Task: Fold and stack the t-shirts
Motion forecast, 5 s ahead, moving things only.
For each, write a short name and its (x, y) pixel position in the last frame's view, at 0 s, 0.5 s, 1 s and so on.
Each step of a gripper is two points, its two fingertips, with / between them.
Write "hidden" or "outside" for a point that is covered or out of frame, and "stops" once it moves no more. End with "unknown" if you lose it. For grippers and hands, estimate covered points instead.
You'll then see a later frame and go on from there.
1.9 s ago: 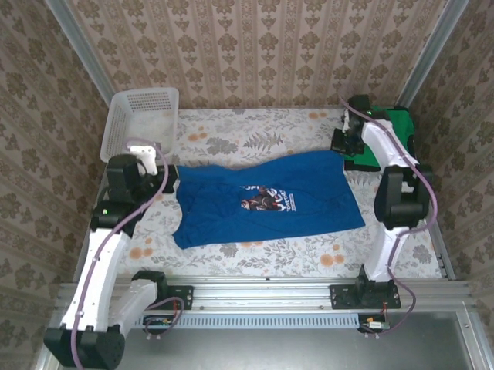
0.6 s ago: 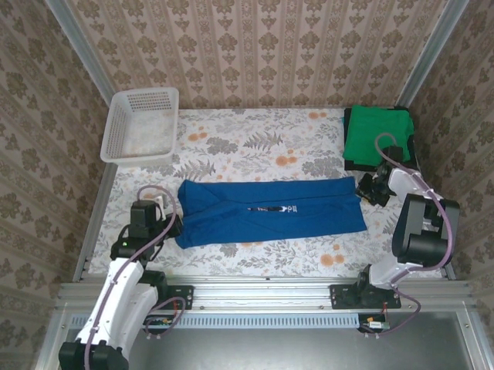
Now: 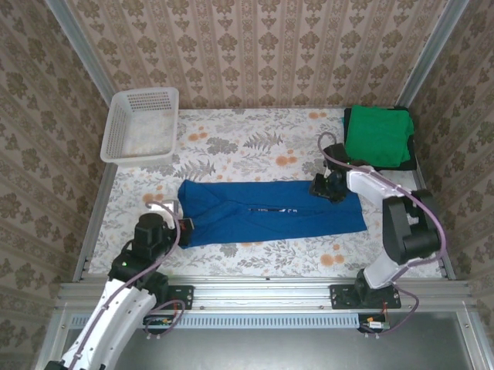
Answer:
robot's left gripper: (189, 220)/(189, 220) (196, 216)/(204, 219) (216, 203)/(227, 206) (244, 209)/(247, 210) (241, 209)/(249, 213) (231, 215)/(239, 217) (236, 223)/(243, 225) (218, 218)/(227, 219) (239, 230)/(247, 232) (227, 209)/(235, 210) (241, 168)/(248, 167)
robot's right gripper: (314, 192)/(323, 195) (317, 197)/(326, 200) (300, 195)/(310, 197) (305, 194)/(314, 197) (305, 195)/(315, 197) (305, 195)/(315, 198) (306, 195)/(316, 198) (306, 195)/(316, 198) (306, 195)/(316, 198) (310, 196)/(320, 199) (296, 218)/(307, 220)

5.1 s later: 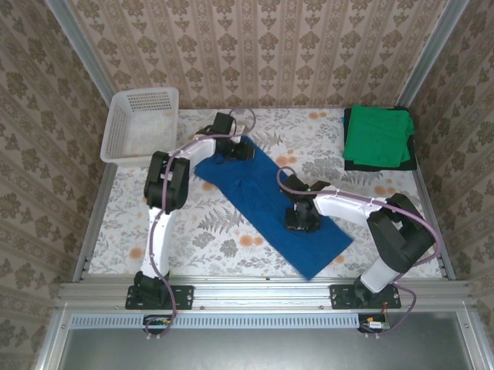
blue t-shirt: (272, 207) (266, 200) (266, 200) (262, 200) (258, 199) (255, 199) (255, 199) (253, 194) (251, 177) (249, 168) (249, 168)
robot's left gripper: (246, 156)/(252, 156) (241, 146)/(250, 146) (255, 153)/(261, 153) (258, 145)/(266, 146) (229, 232)/(240, 235) (231, 261)/(243, 264) (234, 264)/(243, 266) (239, 247)/(239, 247) (225, 196)/(226, 196) (223, 178)/(224, 177) (211, 170)/(215, 169)
robot's right gripper: (292, 227)/(304, 228) (308, 221)/(320, 222) (296, 234)/(308, 235) (288, 247)/(302, 248) (290, 262)/(302, 263) (295, 264)/(298, 264) (294, 261)/(295, 261) (286, 241)/(286, 241) (279, 185)/(280, 185) (268, 163)/(272, 164) (265, 171)/(272, 173)

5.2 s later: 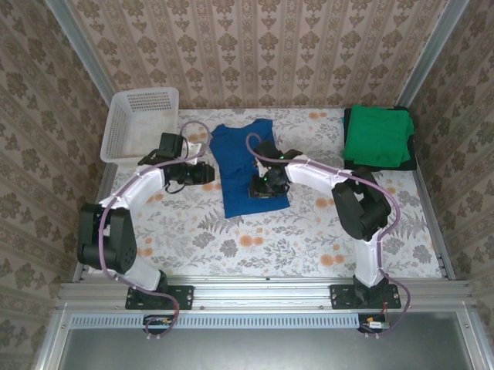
robot's left gripper: (210, 177)/(215, 176) (207, 182)/(212, 182) (213, 191)/(221, 191) (226, 216)/(238, 215) (221, 216)/(235, 215) (226, 215)/(229, 214) (226, 204)/(226, 204) (214, 184)/(215, 183) (214, 159)/(215, 159) (209, 153)/(216, 152) (224, 159)/(230, 158)
robot's right gripper: (254, 194)/(261, 194) (251, 176)/(258, 176) (251, 147)/(260, 146) (279, 200)/(292, 201) (277, 205)/(286, 206) (280, 207)/(281, 207) (281, 206)/(282, 206) (277, 168)/(278, 168) (269, 145)/(271, 145) (266, 143)/(278, 144) (269, 170)/(277, 171)

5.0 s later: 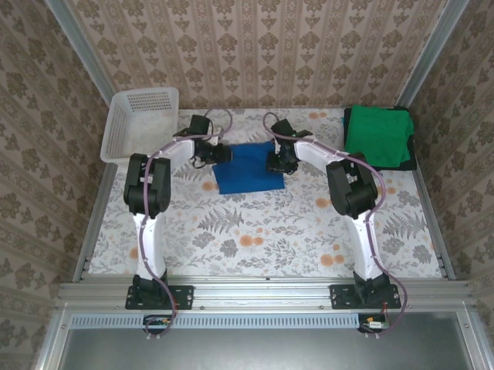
blue t-shirt: (249, 168) (245, 177) (250, 180) (254, 183) (258, 185) (258, 185) (252, 186) (266, 180) (314, 145) (356, 127) (372, 139)
robot's left gripper: (224, 160)/(230, 159) (238, 138)/(246, 138) (220, 189)/(229, 189) (224, 170)/(231, 169) (227, 179)/(233, 178) (228, 179)/(234, 178) (230, 181)/(235, 180) (215, 181)/(221, 179) (208, 183)/(214, 181) (204, 185)/(209, 183) (202, 184)/(208, 182)
robot's right gripper: (269, 170)/(277, 171) (265, 193)/(275, 193) (275, 166)/(282, 166) (280, 201)/(293, 201) (271, 187)/(284, 192) (271, 188)/(281, 192) (258, 186)/(266, 190) (272, 181)/(274, 181) (316, 140)/(318, 140) (365, 109)/(367, 109) (389, 137)/(400, 141)

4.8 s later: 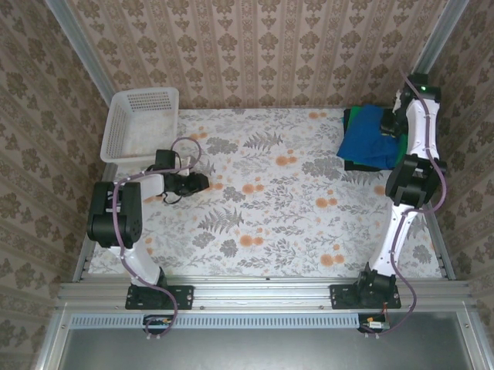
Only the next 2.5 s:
robot's left gripper: (203, 187)/(209, 185) (200, 181)/(206, 178) (199, 180)/(206, 178) (196, 186)/(204, 184) (157, 184)/(183, 180) (134, 202)/(163, 196)
robot's right gripper: (384, 133)/(386, 134) (387, 140)/(405, 146) (371, 113)/(388, 119) (365, 120)/(388, 132) (364, 109)/(391, 120) (335, 181)/(362, 185)

